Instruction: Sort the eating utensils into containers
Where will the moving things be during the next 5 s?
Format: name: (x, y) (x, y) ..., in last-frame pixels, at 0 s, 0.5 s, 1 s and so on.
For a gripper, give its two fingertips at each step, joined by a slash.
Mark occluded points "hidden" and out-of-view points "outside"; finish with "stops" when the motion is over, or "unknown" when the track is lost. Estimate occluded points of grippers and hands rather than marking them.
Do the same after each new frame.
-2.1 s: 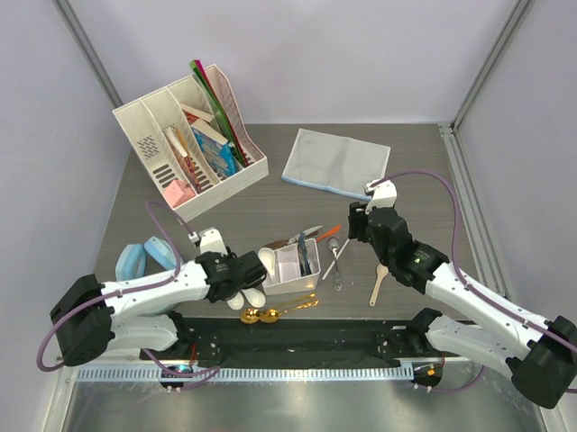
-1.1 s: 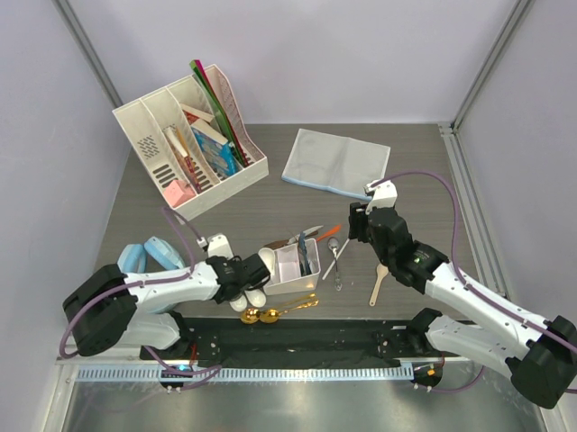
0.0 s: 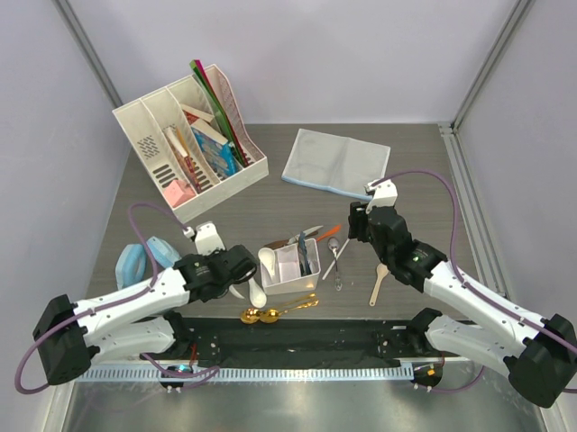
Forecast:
white ceramic spoon: (227, 283) (233, 272) (249, 256) hidden hidden (275, 257) (275, 257) (275, 257) (275, 259) (275, 261) (275, 264)
robot's left gripper: (225, 269)/(226, 269) (231, 256)/(231, 256) (251, 237)/(251, 237) (269, 243)/(269, 242) (268, 253)/(272, 254) (246, 250)/(260, 248) (231, 265)/(243, 262) (241, 272)/(251, 270) (244, 278)/(253, 275) (248, 278)/(257, 277) (249, 283)/(258, 282)

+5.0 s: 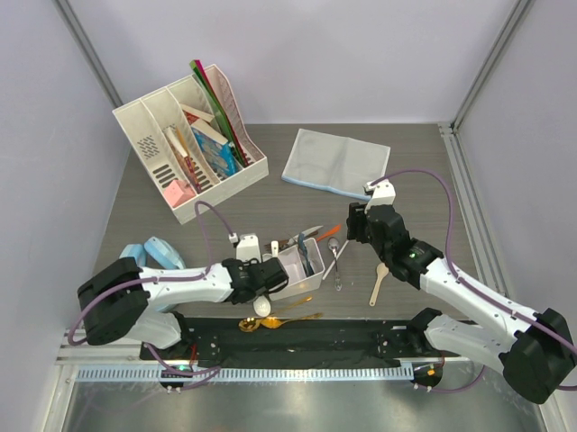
white ceramic spoon: (259, 294) (257, 294) (241, 287) (242, 274) hidden hidden hidden hidden hidden hidden hidden
robot's left gripper: (249, 284)/(258, 283) (258, 283)/(258, 283) (233, 275)/(234, 275) (243, 248)/(244, 248) (267, 244)/(267, 244) (276, 251)/(277, 251) (272, 254)/(284, 254) (275, 258)/(286, 258) (277, 262)/(284, 262) (276, 263)/(287, 263) (277, 259)/(288, 259)

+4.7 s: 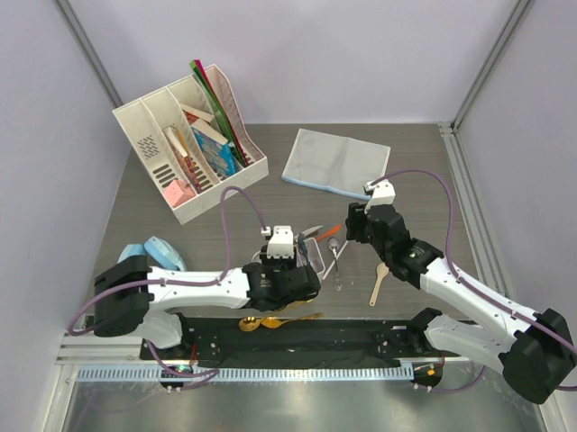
white divided utensil caddy: (295, 270) (295, 270) (295, 270) (295, 270) (294, 269) (294, 269) (293, 267) (292, 265) (289, 258) (286, 253) (283, 249)
silver knife: (304, 235) (304, 235) (304, 235) (304, 235) (304, 235) (304, 235) (304, 235) (304, 235) (303, 233) (298, 230) (290, 224)
dark blue fork: (306, 253) (306, 253) (306, 253) (305, 252) (305, 252) (304, 251) (303, 248) (301, 245) (295, 237) (288, 231) (280, 227)
robot's left gripper: (276, 263)/(288, 263) (277, 257)/(289, 258) (244, 241)/(260, 240) (224, 248)/(241, 245) (218, 251)/(235, 248) (212, 255)/(228, 251) (215, 256)/(231, 253) (218, 257)/(234, 254) (218, 257)/(235, 255) (219, 257)/(236, 255) (223, 255)/(239, 253)
robot's right gripper: (347, 220)/(366, 218) (347, 224)/(364, 221) (340, 254)/(355, 254) (332, 286)/(343, 288) (317, 298)/(329, 299) (308, 291)/(320, 292) (305, 290)/(317, 291) (309, 289)/(321, 291) (298, 280)/(310, 282) (303, 274)/(316, 277) (307, 266)/(320, 269)

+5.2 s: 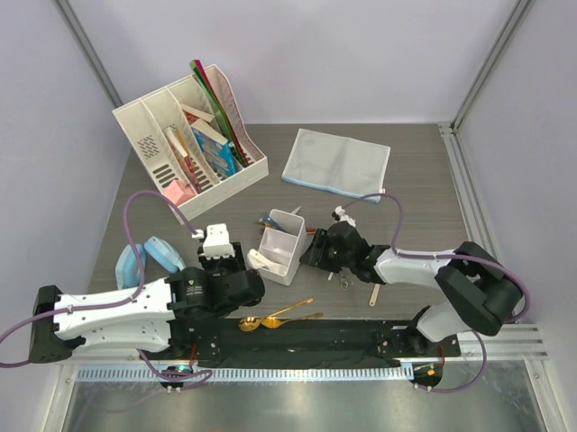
silver knife: (287, 221) (276, 219) stops
robot's left gripper: (224, 256)/(240, 254) (224, 256)/(241, 254) (224, 258)/(241, 256) (240, 287)/(255, 289) (261, 304)/(276, 311) (270, 311)/(279, 317) (277, 314)/(277, 314) (272, 312)/(278, 315) (271, 314)/(276, 318) (274, 313)/(278, 315) (279, 314)/(279, 314)
robot's right gripper: (302, 259)/(315, 263) (299, 248)/(312, 253) (320, 247)/(334, 253) (321, 223)/(337, 228) (332, 197)/(349, 202) (336, 195)/(353, 200) (337, 198)/(354, 203) (341, 199)/(357, 205) (342, 200)/(358, 206) stops

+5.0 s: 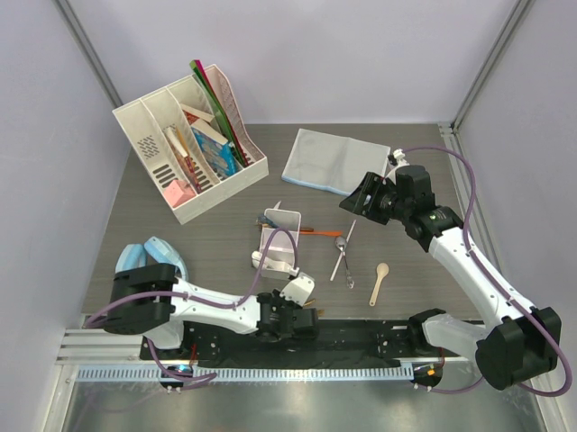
shiny gold spoon: (278, 314) (277, 310) (277, 310) (278, 312) (278, 312) (279, 313) (285, 309) (298, 303) (302, 297) (304, 290) (302, 287)
orange-gold spoon: (292, 318) (293, 318) (293, 318) (293, 318) (293, 318) hidden hidden hidden (317, 320) stops
robot's left gripper: (279, 314)/(279, 314) (279, 310)/(279, 310) (275, 304)/(275, 304) (270, 303)/(278, 308) (273, 307)/(282, 311) (283, 308)/(285, 309) (290, 305)/(290, 305) (302, 297)/(303, 297) (301, 287)/(301, 287) (306, 279)/(310, 281) (314, 289)/(323, 296)

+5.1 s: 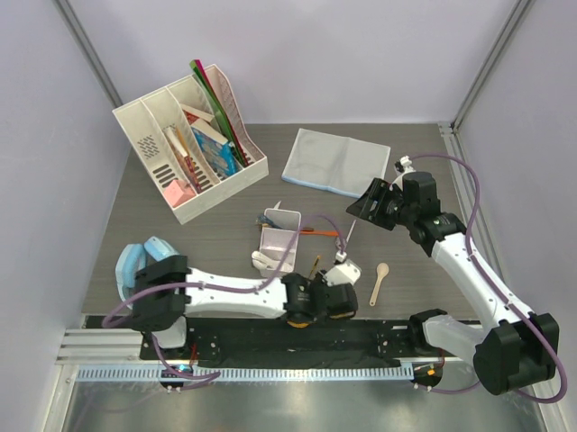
robot's left gripper: (315, 299)/(325, 307) (320, 311)/(330, 323) (331, 318)/(331, 318) (324, 307)/(324, 307) (306, 287)/(306, 288) (305, 289)/(311, 294) (312, 301)/(319, 307) (324, 301)/(331, 308) (332, 299)/(339, 306) (338, 297)/(338, 297) (324, 293)/(324, 293)

